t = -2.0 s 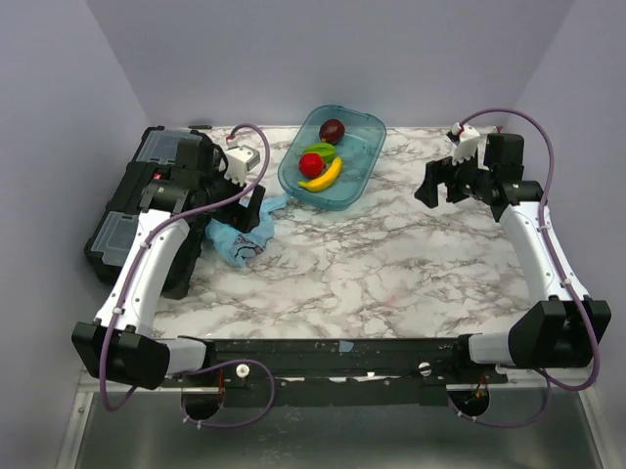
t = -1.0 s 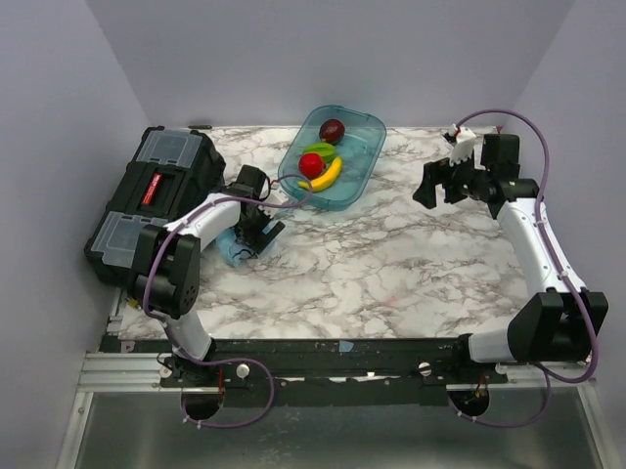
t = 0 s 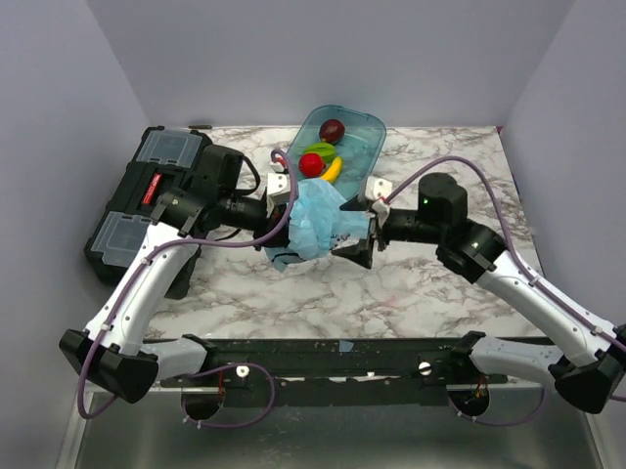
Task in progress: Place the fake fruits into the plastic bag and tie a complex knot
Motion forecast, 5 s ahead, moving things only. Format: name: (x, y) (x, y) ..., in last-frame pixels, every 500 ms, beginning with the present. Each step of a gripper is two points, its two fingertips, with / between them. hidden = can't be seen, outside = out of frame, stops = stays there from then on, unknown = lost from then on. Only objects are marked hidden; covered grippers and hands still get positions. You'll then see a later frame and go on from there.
light blue printed plastic bag: (313, 224) (308, 225) (317, 207) (345, 193) (348, 198) (350, 212) (351, 225) (352, 235) (349, 233) (322, 224) (316, 221)
robot's left gripper: (305, 241)/(305, 243) (319, 233)/(319, 235) (288, 158)/(290, 159) (272, 166)/(294, 185) (306, 176)/(326, 189) (268, 193)/(269, 194) (261, 187)/(280, 202) (291, 186)/(306, 208) (302, 229)/(304, 231) (268, 221)/(269, 221) (267, 218)/(267, 218)
robot's right gripper: (332, 250)/(340, 208) (317, 254)/(319, 236) (354, 240)/(354, 240) (362, 230)/(363, 230) (357, 236)/(358, 235) (376, 238)/(376, 237) (390, 230)/(390, 230) (393, 246)/(393, 245) (389, 249)/(395, 232) (386, 256)/(407, 229) (351, 234)/(364, 212)

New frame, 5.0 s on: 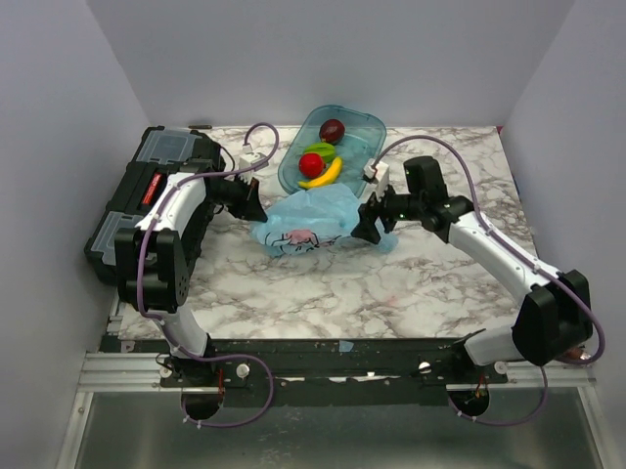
light blue printed plastic bag: (316, 221) (312, 218) (298, 213) (300, 214) (302, 215) (304, 218) (307, 222) (308, 227) (321, 215) (339, 213) (341, 218)
robot's left gripper: (267, 218)/(267, 218) (267, 215)/(268, 215) (246, 208)/(247, 208) (250, 206)/(251, 206) (241, 186)/(255, 200) (289, 176)/(303, 214) (339, 223)/(332, 266) (354, 230)/(337, 260) (331, 233)/(330, 235) (285, 203)/(286, 204) (281, 177)/(281, 178)
robot's right gripper: (352, 234)/(365, 212) (356, 227)/(356, 226) (386, 188)/(387, 187) (365, 228)/(381, 207) (364, 226)/(365, 225) (358, 216)/(359, 216) (357, 216)/(358, 215) (355, 217)/(356, 216) (360, 215)/(360, 214) (429, 206)/(430, 206) (438, 216)/(438, 216)

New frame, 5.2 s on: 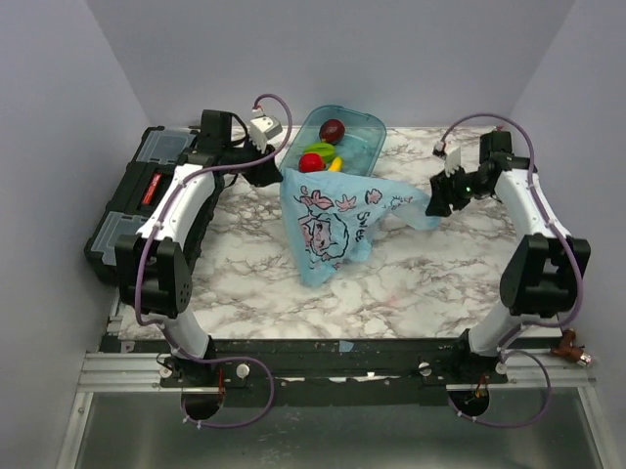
light blue printed plastic bag: (338, 218) (336, 216) (335, 216) (335, 214) (342, 208) (371, 203) (419, 199) (433, 208) stops
robot's left gripper: (278, 172)/(282, 177) (235, 183)/(262, 201) (285, 265)/(296, 300) (308, 252)/(320, 287) (287, 244)/(287, 245) (274, 256)/(274, 257) (340, 221)/(341, 222) (352, 125)/(363, 153) (319, 160)/(341, 184) (377, 218)/(397, 238) (377, 218)/(400, 236)
robot's right gripper: (426, 212)/(437, 204) (401, 221)/(423, 210) (353, 251)/(371, 240) (359, 245)/(363, 243) (400, 232)/(400, 231) (448, 219)/(448, 219) (464, 172)/(465, 172) (429, 240)/(451, 220) (446, 199)/(473, 194) (465, 223)/(496, 222) (462, 233)/(486, 234)

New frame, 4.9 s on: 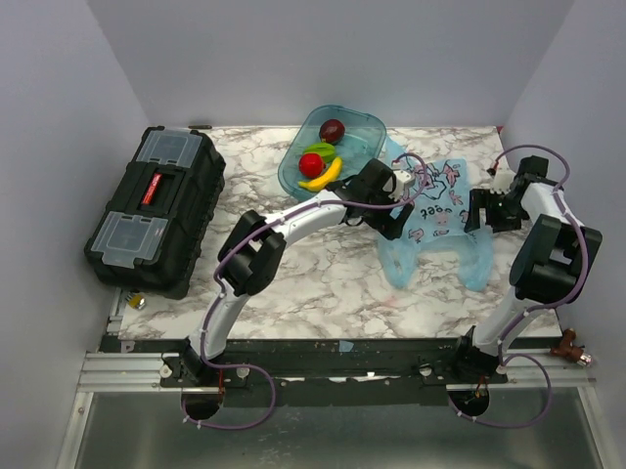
light blue printed plastic bag: (432, 211) (435, 205) (439, 195) (446, 203) (443, 204) (439, 206) (434, 208) (430, 230) (415, 225) stops
robot's left gripper: (377, 217)/(399, 236) (383, 231)/(386, 233) (375, 196)/(376, 196) (386, 213)/(387, 214) (388, 213)/(389, 213) (386, 206)/(387, 206) (340, 176)/(356, 185) (383, 183)/(396, 226) (429, 219)/(436, 264) (417, 215)/(425, 254) (422, 239)/(423, 269)
robot's right gripper: (465, 229)/(492, 230) (472, 244)/(474, 244) (510, 250)/(511, 250) (477, 225)/(506, 209) (433, 238)/(450, 213) (439, 232)/(441, 230) (445, 206)/(445, 205) (441, 207)/(442, 207) (436, 199)/(436, 200) stops

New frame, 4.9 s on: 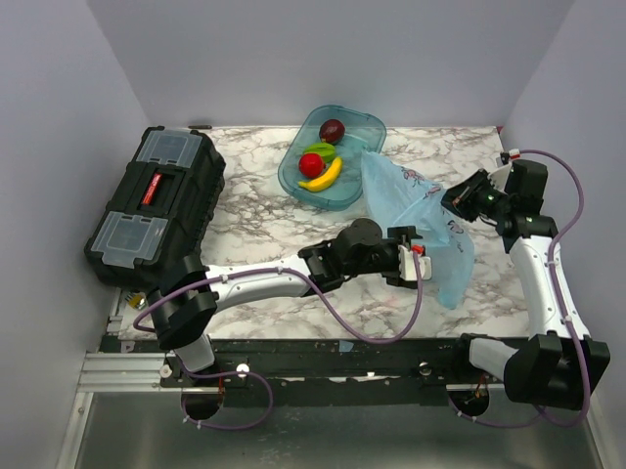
light blue printed plastic bag: (420, 223) (414, 224) (413, 225) (417, 231) (442, 243) (452, 251) (446, 257) (437, 253) (427, 243) (417, 232) (416, 235)
teal transparent tray: (333, 157) (333, 157) (333, 157) (333, 157) (333, 157) (333, 157) (333, 157) (330, 161) (327, 168) (319, 179) (316, 184)
bright red round fruit: (311, 164) (311, 164) (311, 164) (311, 164) hidden hidden (311, 164) hidden hidden hidden (295, 190)
yellow banana: (324, 177) (324, 177) (324, 177) (324, 177) (324, 177) (324, 177) (324, 177) (323, 179) (322, 183) (318, 193) (312, 198)
green starfruit: (320, 151) (320, 151) (320, 151) (320, 151) hidden hidden hidden hidden hidden (312, 174) (309, 176)
dark maroon fruit: (332, 131) (332, 131) (332, 131) (332, 131) (332, 131) (332, 131) (332, 131) (331, 134) (330, 140) (326, 151) (323, 155)
robot's left gripper: (421, 238)/(423, 268) (433, 224)/(434, 259) (417, 220)/(419, 247) (401, 245)/(401, 246) (392, 215)/(392, 215) (399, 214)/(399, 215) (396, 209)/(396, 209) (343, 149)/(357, 165) (307, 165)/(321, 175) (282, 210)/(293, 219) (295, 171)/(311, 185)
robot's right gripper: (434, 196)/(434, 196) (434, 197)/(434, 197) (433, 202)/(434, 203) (437, 204)/(437, 205) (433, 222)/(456, 212) (418, 226)/(437, 194) (384, 226)/(387, 204) (388, 187)/(389, 186) (392, 171)/(392, 171) (394, 160)/(395, 160) (389, 167)/(389, 166)

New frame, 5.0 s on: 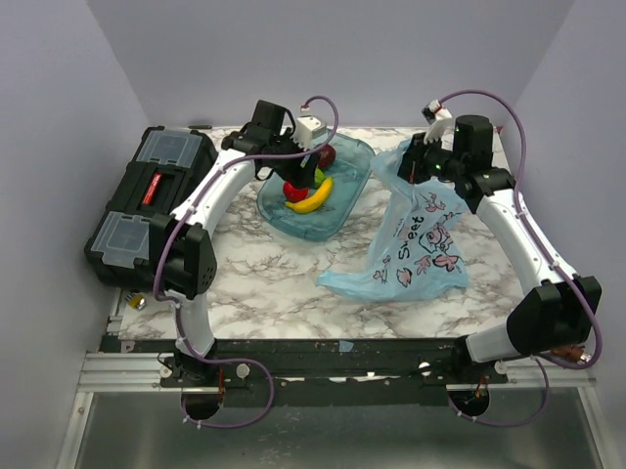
light blue printed plastic bag: (416, 235) (415, 231) (403, 221) (377, 217) (382, 213) (383, 218) (383, 219) (383, 220) (379, 224) (376, 223) (368, 231)
bright red round fruit: (295, 190) hidden hidden (295, 190) (295, 190) (297, 189) (327, 178) (358, 167) (382, 218) hidden hidden
robot's left gripper: (298, 170)/(313, 184) (356, 200)/(370, 220) (373, 205)/(376, 206) (341, 184)/(343, 185) (299, 157)/(322, 175) (284, 166)/(306, 187) (287, 181)/(299, 195) (311, 136)/(323, 152) (376, 211)/(379, 232) (347, 248)/(345, 268) (342, 235)/(344, 256)
robot's right gripper: (389, 167)/(389, 167) (391, 158)/(392, 158) (393, 150)/(393, 150) (409, 214)/(410, 214) (421, 193)/(421, 192) (421, 190)/(421, 190) (420, 192)/(420, 192) (418, 190)/(418, 190) (414, 189)/(415, 189) (418, 183)/(418, 182) (411, 211)/(411, 211)

